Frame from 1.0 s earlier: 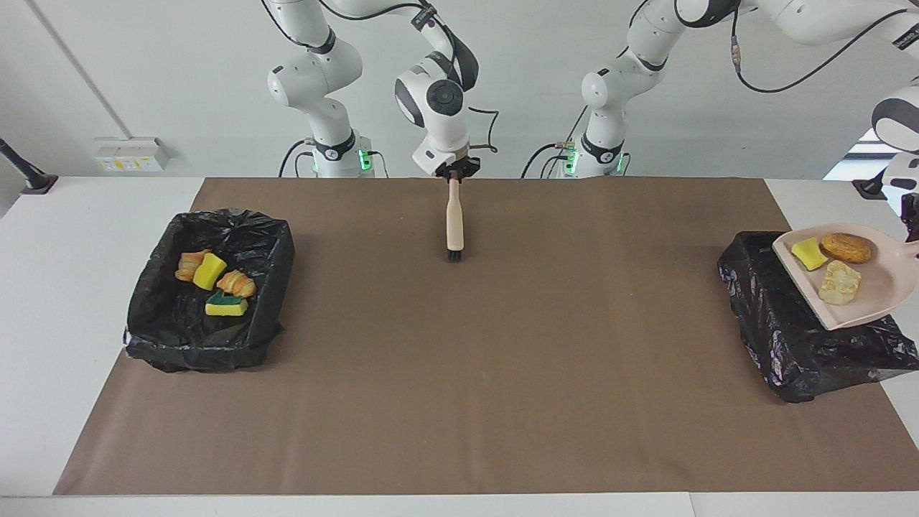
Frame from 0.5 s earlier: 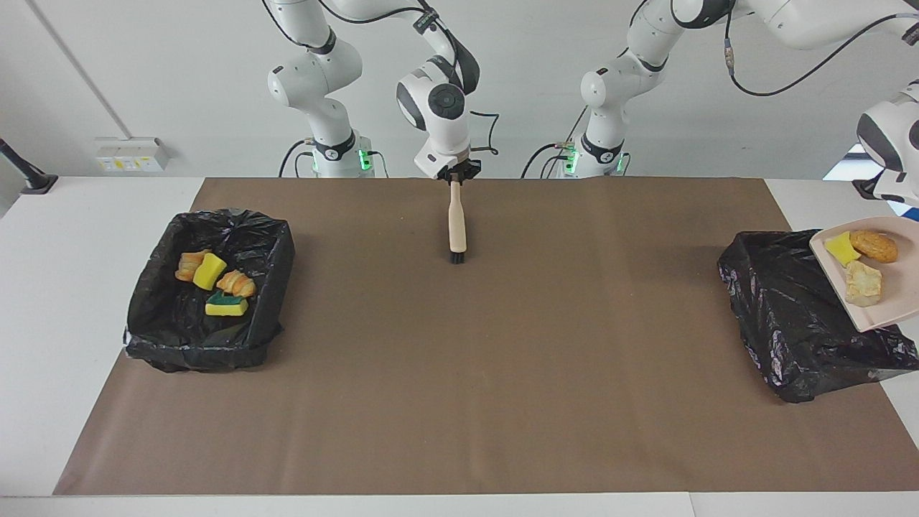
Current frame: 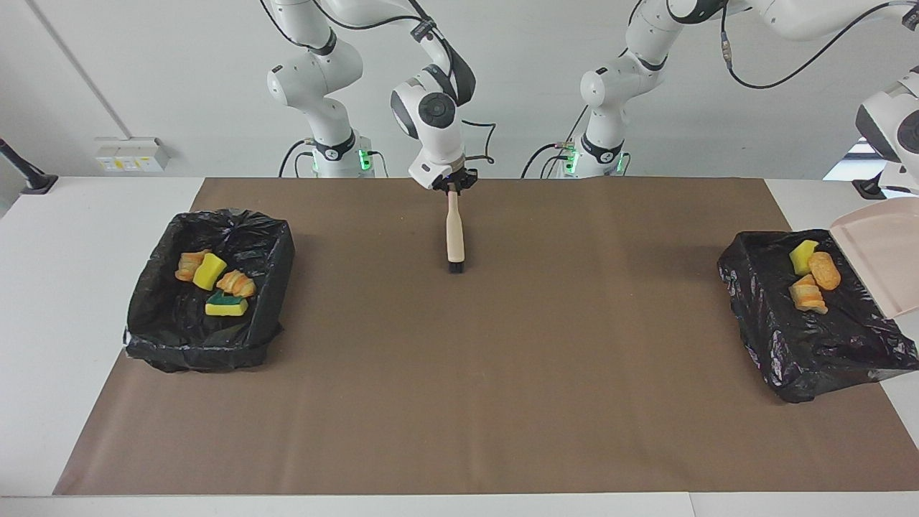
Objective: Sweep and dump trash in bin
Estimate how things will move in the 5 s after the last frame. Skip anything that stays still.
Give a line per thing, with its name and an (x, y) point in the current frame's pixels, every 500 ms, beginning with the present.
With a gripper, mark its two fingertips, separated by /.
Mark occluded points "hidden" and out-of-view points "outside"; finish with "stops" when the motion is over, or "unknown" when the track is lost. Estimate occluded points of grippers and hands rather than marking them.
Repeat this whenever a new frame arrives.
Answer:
pink dustpan: (887, 254) (863, 259) (775, 281) (625, 326) (572, 330) (502, 347) (475, 364) stops
robot's left gripper: outside outside (811, 253)/(822, 265) (653, 279)/(666, 288) (550, 276)/(564, 280) (491, 293)/(505, 294) (460, 320)/(474, 320) (452, 318)/(474, 317) (470, 285)/(513, 285) (576, 240)/(622, 244) (654, 190)/(703, 195)
robot's right gripper: (449, 194)/(458, 193) (448, 194)/(459, 193) (441, 202)/(475, 200) (399, 232)/(437, 234) (358, 232)/(400, 235) (282, 208)/(330, 207) (217, 177)/(269, 178) (194, 169)/(246, 171) (188, 165)/(239, 167) (191, 161)/(243, 164) (192, 151)/(244, 153)

